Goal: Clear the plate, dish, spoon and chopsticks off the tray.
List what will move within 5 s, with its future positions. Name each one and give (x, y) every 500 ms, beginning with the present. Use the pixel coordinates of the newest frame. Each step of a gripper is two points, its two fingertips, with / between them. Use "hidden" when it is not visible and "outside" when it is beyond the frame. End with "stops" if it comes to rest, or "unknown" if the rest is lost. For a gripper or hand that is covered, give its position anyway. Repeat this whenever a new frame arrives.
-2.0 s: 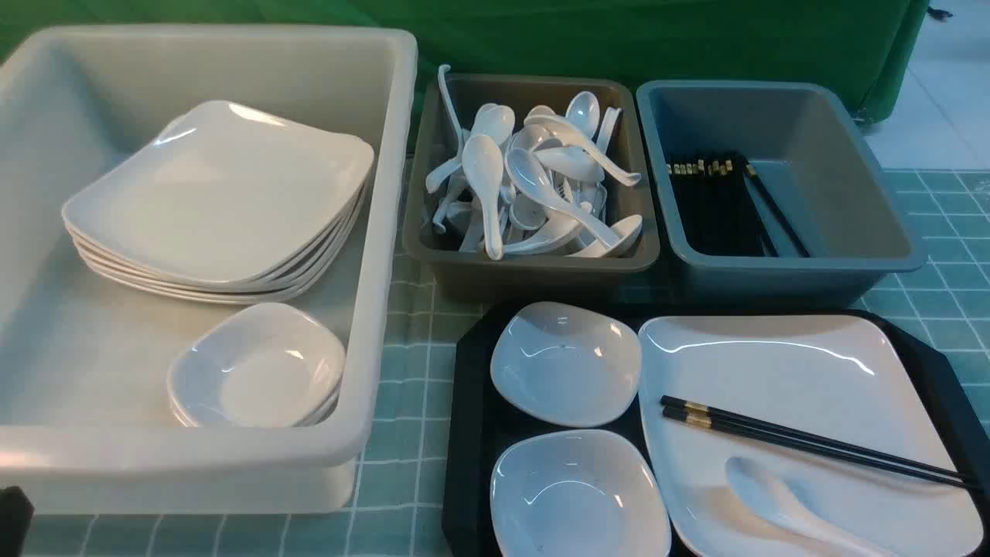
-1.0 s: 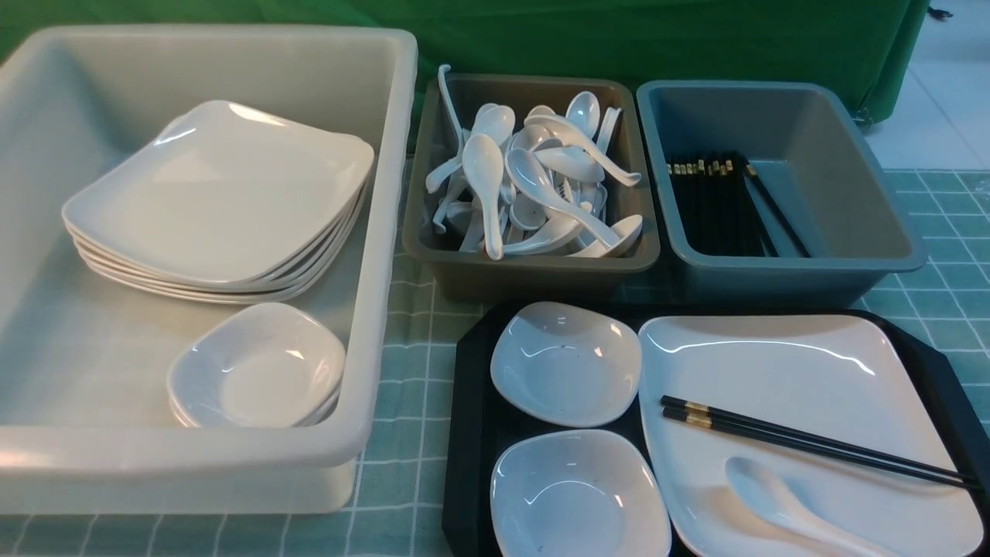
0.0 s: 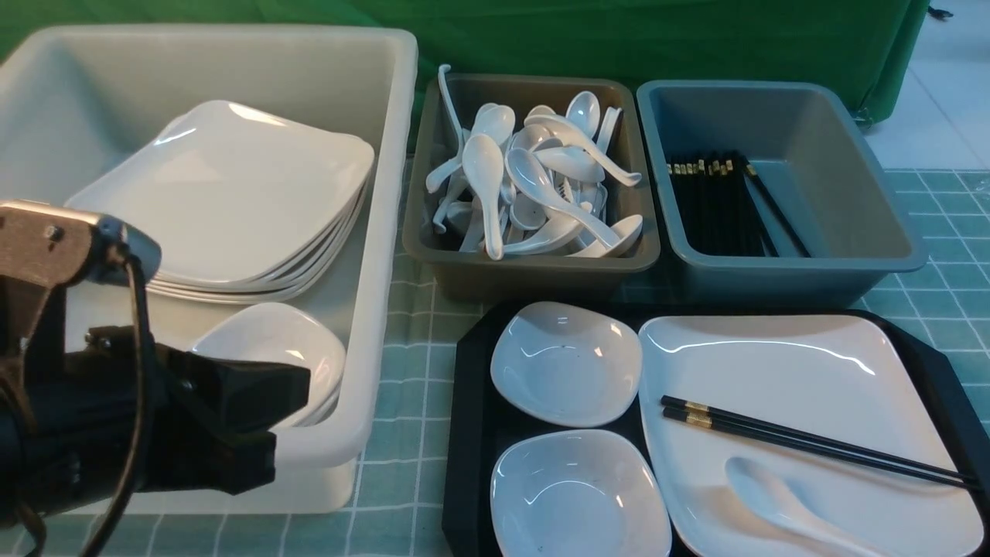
white soup spoon: (795, 509) (795, 509) (795, 509) (795, 508) (768, 458) (637, 244) (548, 183) stops
robot's left gripper: (293, 387)/(295, 388) (311, 329)/(314, 330) (223, 347)/(225, 350) (159, 389)/(161, 393) (164, 404)/(167, 408) (114, 292)/(117, 296) (122, 322)/(124, 326) (122, 329)/(125, 333) (137, 346)/(140, 350) stops
robot's right gripper: outside outside (869, 528)/(900, 499) (806, 554)/(842, 518) (818, 553)/(832, 537) (619, 194)/(639, 189) (575, 155)/(627, 143) (850, 357)/(871, 329) (829, 443)/(846, 393) (823, 462)/(834, 420) (850, 460)/(852, 448)

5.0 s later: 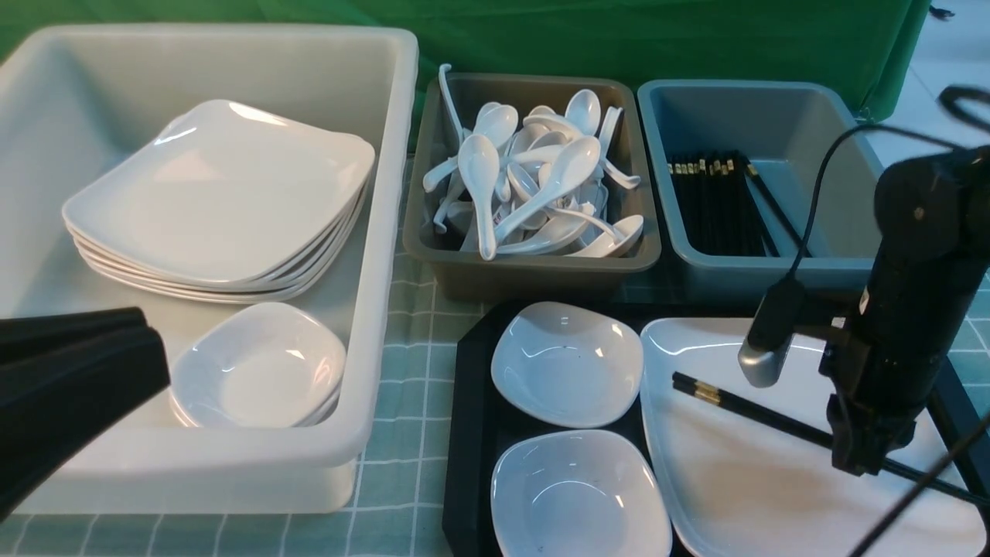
pair of black chopsticks: (826, 439) (791, 253) (759, 150) (739, 206) stops
white square plate: (804, 442) (804, 442) (804, 442) (804, 442) (804, 442) (803, 440) (802, 426) (755, 352) (418, 104) (166, 124) (196, 175)
robot's left gripper: (138, 347)/(141, 351) (107, 285)/(110, 288) (107, 284)/(110, 288) (255, 364)/(257, 367) (270, 379)/(272, 382) (270, 379)/(272, 382) (271, 382)/(272, 385) (243, 354)/(245, 357) outside outside outside
robot's right gripper: (850, 460)/(852, 448) (785, 148)/(799, 144) (752, 129)/(794, 133) (810, 261)/(833, 249) outside/(761, 525) outside/(728, 507) (706, 555)/(723, 522) (790, 395)/(797, 387) (322, 83)/(324, 70) (179, 215)/(176, 205) (239, 238)/(237, 221)

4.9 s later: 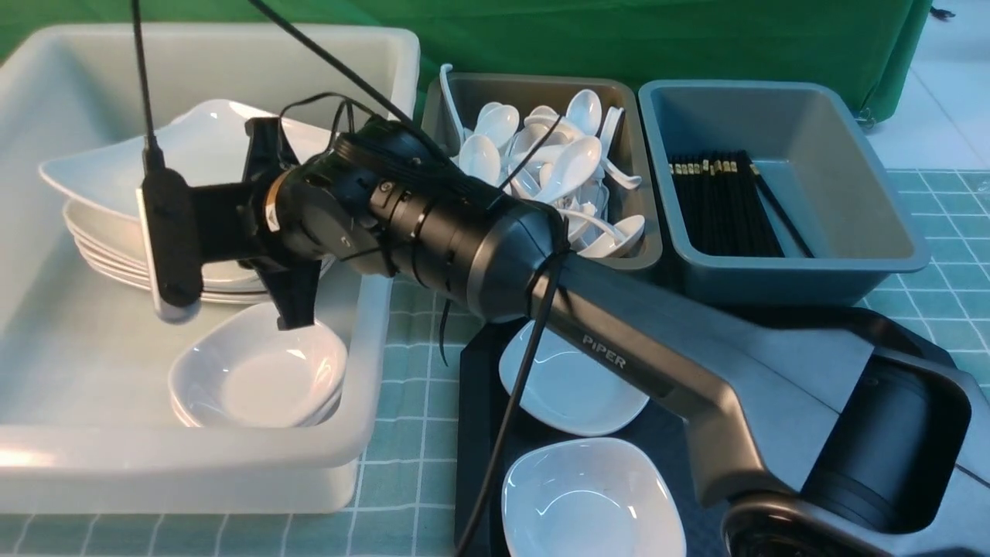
white square plate: (192, 173) (211, 184) stops
small white dish: (591, 507) (591, 507) (591, 507) (591, 507) (591, 508) (594, 511) (597, 514) (416, 342) (270, 307) (247, 337) (251, 360)
robot's left gripper: outside outside (1, 472)/(4, 476) (452, 511)/(453, 514) outside outside outside (457, 376)/(458, 380) (251, 355)/(253, 358) (247, 364)/(255, 382) (217, 304)/(265, 352)
robot's right gripper: (243, 239)/(241, 230) (259, 285)/(260, 206) (435, 27)/(438, 23) (902, 270)/(905, 267) outside outside outside outside outside outside outside

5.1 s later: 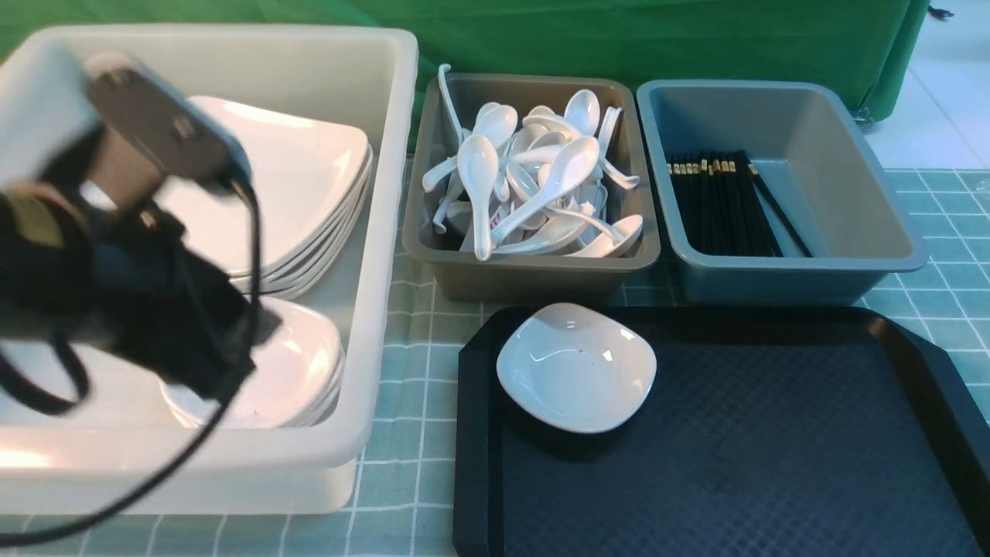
small white dish: (577, 368) (577, 368) (577, 368) (577, 367) (569, 341) (471, 262) (238, 296) (243, 319) (249, 343) (252, 359) (252, 359)
robot's left gripper: (217, 273)/(256, 311) (568, 424)/(570, 430) (622, 395)/(635, 450) (607, 410)/(611, 442) (632, 431)/(633, 434) (352, 279)/(353, 281) (249, 334)/(249, 336) (242, 349)/(256, 395) (166, 252)/(189, 269) (57, 319)/(59, 320) (67, 345)/(69, 346)

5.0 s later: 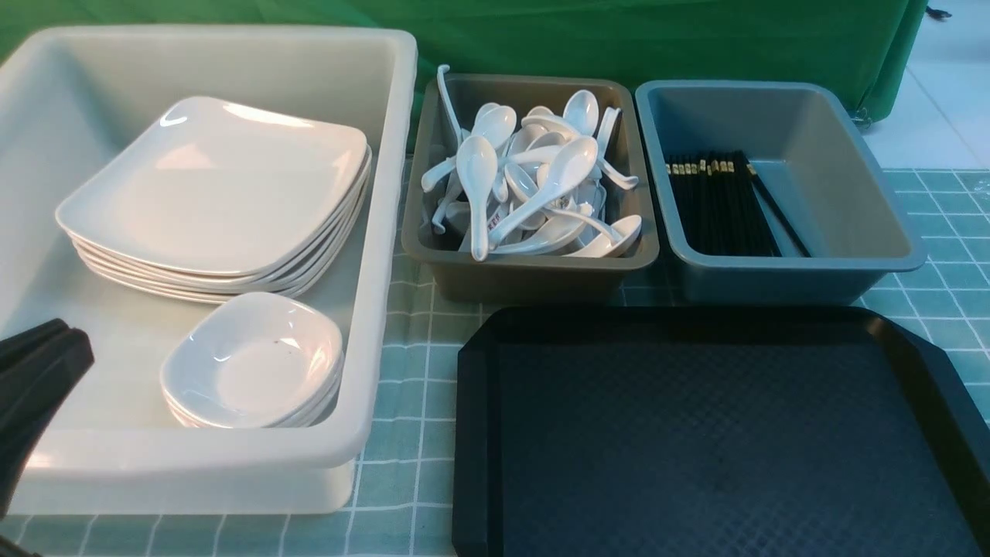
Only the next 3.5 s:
robot's left gripper: (67, 345)/(69, 346) (68, 346)/(70, 347) (72, 351)/(74, 353) (72, 352)/(75, 354) (67, 351)/(69, 353) outside/(1, 387) outside outside

